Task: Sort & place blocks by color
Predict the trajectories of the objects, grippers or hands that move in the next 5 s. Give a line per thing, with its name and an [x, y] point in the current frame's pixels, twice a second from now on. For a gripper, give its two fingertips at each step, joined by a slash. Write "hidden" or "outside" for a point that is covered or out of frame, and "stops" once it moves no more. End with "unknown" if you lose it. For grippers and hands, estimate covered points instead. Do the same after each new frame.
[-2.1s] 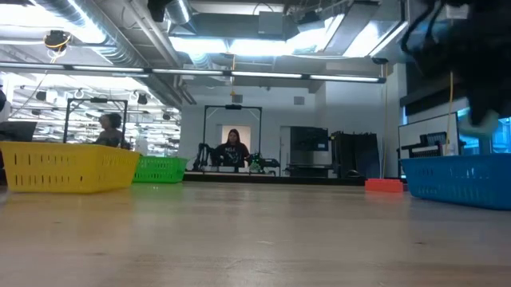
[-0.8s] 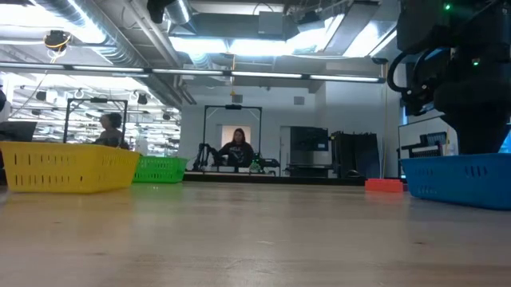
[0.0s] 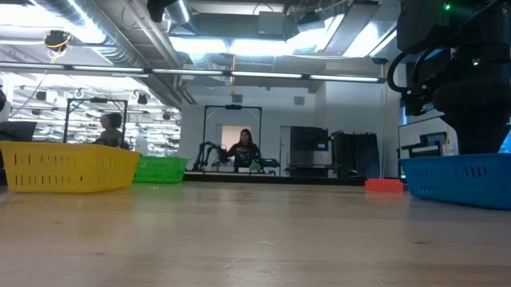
robot's right gripper: [469, 177]/[478, 176] [469, 177]/[478, 176] [459, 175]/[469, 177] [452, 173]/[463, 177] [424, 120]/[431, 130] [359, 48]/[367, 73] [325, 13]/[330, 42] [324, 11]/[328, 40] stops

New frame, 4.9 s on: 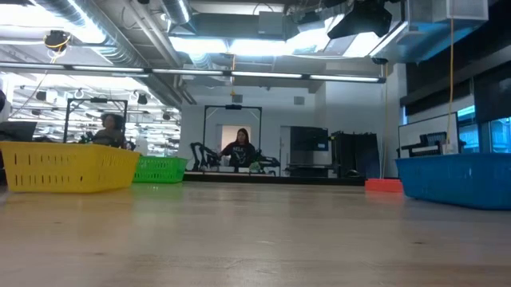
robot's right gripper: [323, 8]/[327, 38] [323, 8]/[327, 37] [323, 8]/[327, 37] outside/[337, 23] outside/[344, 14] stops

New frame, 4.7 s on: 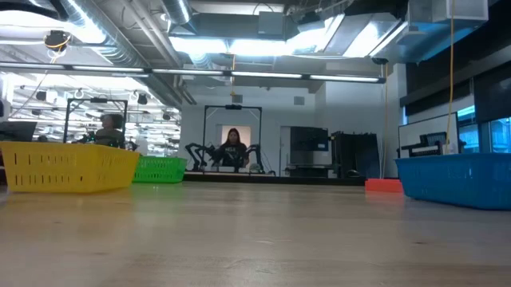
purple block: hidden hidden hidden hidden hidden hidden [192, 88] [177, 108] [158, 133] [145, 150] hidden
robot's left gripper: outside outside outside outside outside outside [212, 66]/[214, 65] [177, 118]/[179, 117] [165, 130]/[168, 130] [143, 154]/[148, 154] [133, 156]/[141, 156]
robot's right gripper: outside/[344, 14] outside/[343, 13] outside/[340, 5] outside outside outside outside/[338, 3] stops

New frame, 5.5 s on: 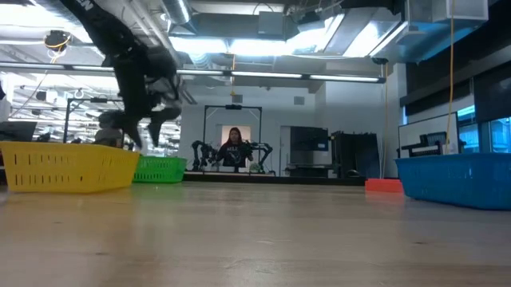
robot's left gripper: [144, 145]/[157, 144] [185, 69]/[194, 60] outside outside outside outside outside outside outside outside outside
robot's right gripper: outside/[340, 6] outside/[340, 8] outside/[333, 6] outside outside/[330, 0] outside/[331, 10] [356, 78]/[377, 86] [382, 168]/[406, 169] [377, 192]/[400, 190] [386, 192]/[394, 191] [324, 89]/[328, 94]

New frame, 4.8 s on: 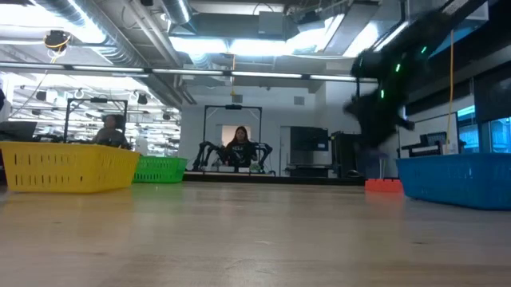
purple block: [371, 154] hidden hidden hidden hidden hidden hidden hidden hidden [180, 29] [169, 98]
robot's left gripper: outside outside outside outside outside outside outside outside outside outside [176, 112]/[182, 110]
robot's right gripper: [362, 153]/[368, 154] outside/[300, 7] outside outside outside outside outside outside outside outside outside

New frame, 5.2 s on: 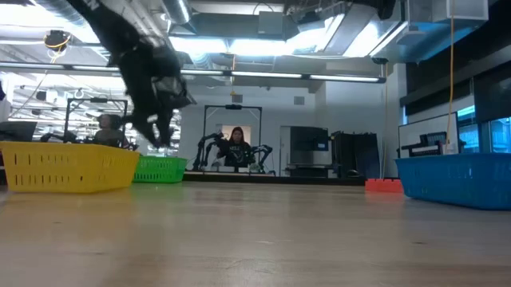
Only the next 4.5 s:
robot's left gripper: [160, 148]/[167, 146] [157, 168]/[164, 166] [151, 174]/[166, 170] [168, 131]/[184, 122] [191, 8]/outside outside outside outside outside outside
robot's right gripper: outside outside outside outside outside outside outside outside outside outside/[393, 11]

